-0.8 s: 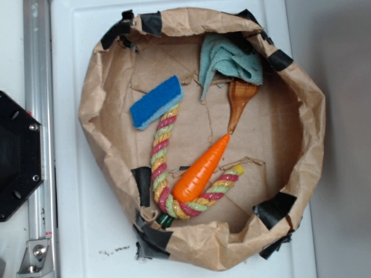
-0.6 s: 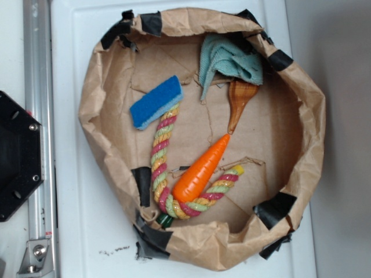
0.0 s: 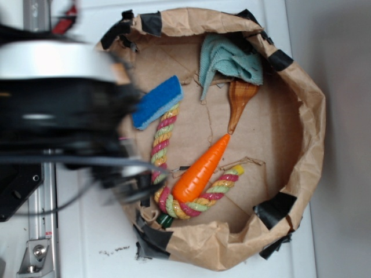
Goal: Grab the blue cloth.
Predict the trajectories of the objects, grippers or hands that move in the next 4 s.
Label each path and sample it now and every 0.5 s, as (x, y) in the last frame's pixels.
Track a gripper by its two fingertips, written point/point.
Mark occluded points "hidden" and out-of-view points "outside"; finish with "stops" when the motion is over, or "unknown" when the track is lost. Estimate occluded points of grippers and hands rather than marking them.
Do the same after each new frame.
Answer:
light blue cloth: (229, 61) (229, 61) (229, 61) (229, 61) (231, 61) (238, 59) (233, 59) (222, 75) hidden
wooden spoon: (241, 96) (241, 96) (241, 96) (241, 96) (245, 89) hidden (263, 72) stops
robot's right gripper: (101, 78)/(132, 147) (180, 46)/(228, 88) (186, 45)/(232, 79) (191, 32)/(236, 65) (215, 42)/(253, 77) (225, 39)/(261, 73) (229, 47)/(250, 67) (225, 63)/(235, 76) (227, 136)/(230, 155)

